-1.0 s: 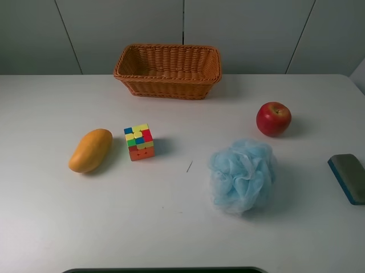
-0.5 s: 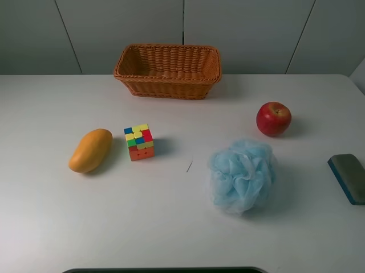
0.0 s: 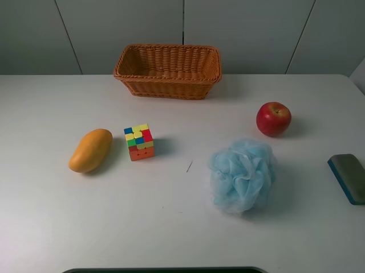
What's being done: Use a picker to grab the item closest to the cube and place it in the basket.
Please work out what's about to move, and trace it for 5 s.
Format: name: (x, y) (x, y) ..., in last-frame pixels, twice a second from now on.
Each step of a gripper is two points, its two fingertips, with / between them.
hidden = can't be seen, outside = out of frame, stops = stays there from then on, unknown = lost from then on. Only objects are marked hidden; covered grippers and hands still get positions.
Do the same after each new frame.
yellow-orange mango: (91, 151) (91, 151) (91, 151) (91, 151) (91, 151) (92, 153) (89, 144) (101, 59) (134, 44) (154, 57) (163, 66)
black robot gripper: outside outside (36, 92)/(76, 102) (65, 125)/(99, 135) (78, 146)/(108, 155) (83, 147)/(108, 159) (80, 137)/(105, 148) (86, 54)/(119, 59) (124, 41)/(147, 46) (142, 49)/(159, 56) (141, 50)/(161, 56)

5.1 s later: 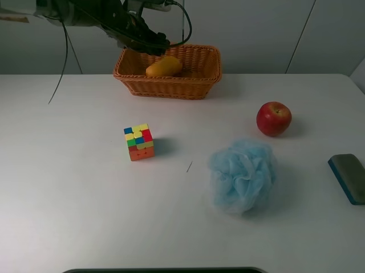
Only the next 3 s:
black robot gripper: (141, 51)/(161, 56) (123, 23)/(153, 32) outside outside outside outside outside

